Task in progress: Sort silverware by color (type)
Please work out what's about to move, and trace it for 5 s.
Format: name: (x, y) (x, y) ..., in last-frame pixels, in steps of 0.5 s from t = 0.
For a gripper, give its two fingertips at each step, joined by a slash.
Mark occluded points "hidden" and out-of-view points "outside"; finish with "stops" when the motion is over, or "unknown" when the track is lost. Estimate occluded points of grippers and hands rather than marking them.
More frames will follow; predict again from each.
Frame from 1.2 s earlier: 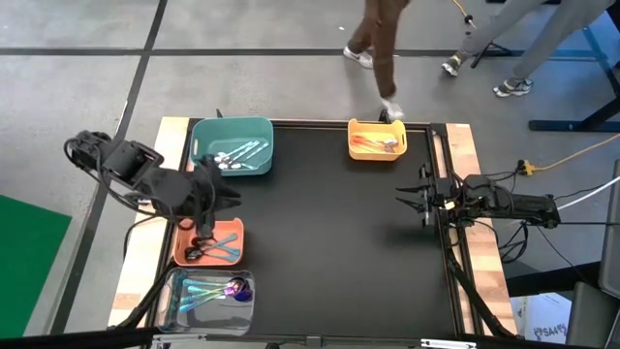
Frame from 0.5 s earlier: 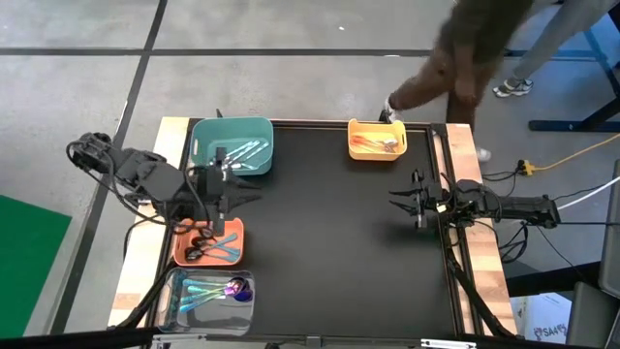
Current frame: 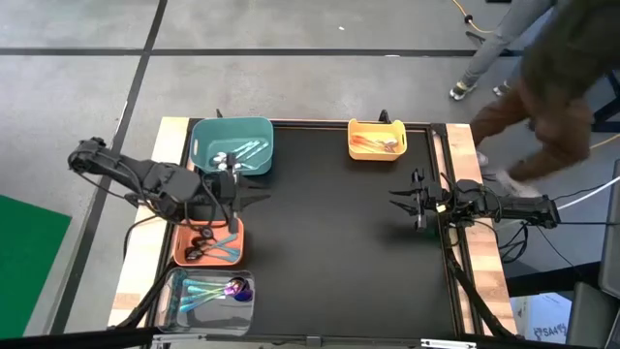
robot's left gripper: (270, 189)/(271, 195) (260, 188)/(260, 194) (255, 191)/(255, 197) (255, 195)/(255, 201) (255, 197)/(255, 202) (245, 187)/(245, 193) stops

